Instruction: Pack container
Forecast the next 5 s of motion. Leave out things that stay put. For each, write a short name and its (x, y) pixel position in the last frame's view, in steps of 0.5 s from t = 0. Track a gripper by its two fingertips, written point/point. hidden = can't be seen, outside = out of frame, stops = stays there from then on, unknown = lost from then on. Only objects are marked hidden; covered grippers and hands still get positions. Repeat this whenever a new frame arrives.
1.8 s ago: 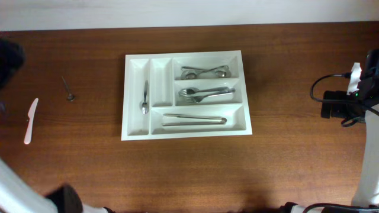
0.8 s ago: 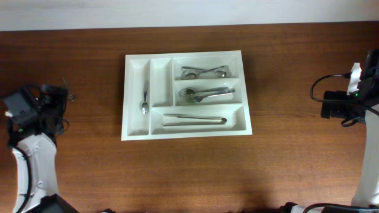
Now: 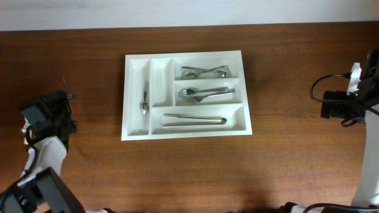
robot's left gripper: (67, 118)/(60, 93) (77, 121)/(67, 96) (77, 122)/(67, 98) (76, 119)/(66, 96) (74, 118)/(64, 95) (73, 117)/(63, 94) (72, 115)/(61, 92) (72, 114)/(62, 91) (71, 112)/(61, 89) (72, 110)/(65, 94) (72, 108)/(67, 98)

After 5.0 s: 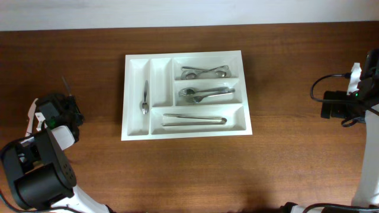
robot's left gripper: (72, 108)/(67, 98) (70, 104)/(69, 102) (69, 102)/(69, 102) (69, 93)/(69, 93) (68, 88)/(67, 74) (57, 77)/(68, 61) outside/(27, 90) outside/(5, 88) outside/(22, 95) (8, 112)/(39, 107) (13, 116)/(42, 112)

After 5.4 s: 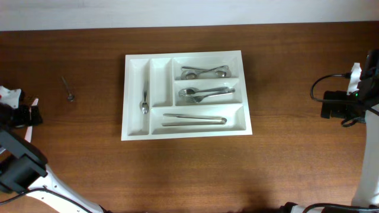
robot's left gripper: (13, 127)/(40, 121) (12, 125)/(40, 119) (15, 127)/(42, 121) (13, 127)/(41, 122) (13, 127)/(41, 122) (14, 128)/(41, 122) (13, 130)/(41, 124) (13, 129)/(41, 124) (17, 130)/(44, 125) (21, 126)/(39, 122) (28, 123)/(32, 122)

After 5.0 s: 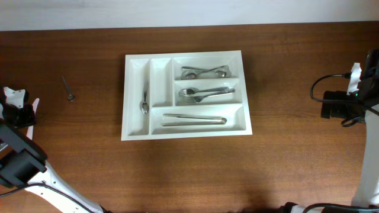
white plastic knife: (33, 121) (47, 100) (62, 78) (107, 67) (147, 70) (163, 72) (162, 72) (161, 72) (160, 73) (161, 77) (161, 81)
robot's left gripper: (28, 123)/(32, 122) (28, 122)/(31, 121) (46, 83)/(49, 83) (113, 69)/(116, 69) (149, 72)/(151, 72) (164, 74)/(167, 74) (163, 74)/(166, 73) (161, 74)/(164, 73) (160, 78)/(164, 78) (159, 77)/(165, 77) (159, 75)/(166, 75)

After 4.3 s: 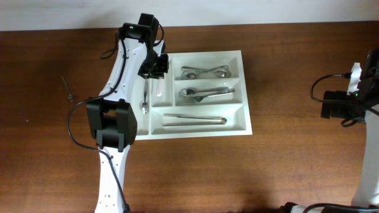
white plastic knife: (160, 76) (161, 79) (161, 83) (162, 86) stops
robot's left gripper: (160, 77)/(164, 77) (159, 77)/(165, 77) (144, 59)/(157, 57) (98, 71)/(112, 66) (76, 85)/(85, 74) (70, 89)/(79, 76) (44, 79)/(57, 65) (9, 123)/(20, 104) (55, 129)/(57, 102) (64, 115)/(61, 88) (71, 119)/(64, 92)

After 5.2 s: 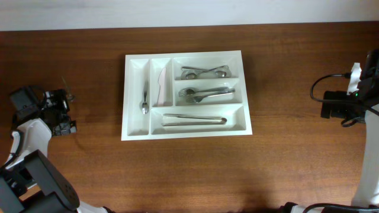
robot's left gripper: (73, 121)/(65, 94) (69, 118)/(60, 91) (74, 103)/(67, 77) (71, 114)/(65, 87) (65, 112)/(62, 86) (69, 107)/(66, 82) (70, 108)/(66, 82) (71, 103)/(67, 77) (72, 100)/(70, 83) (73, 96)/(72, 89) (73, 93)/(73, 92)

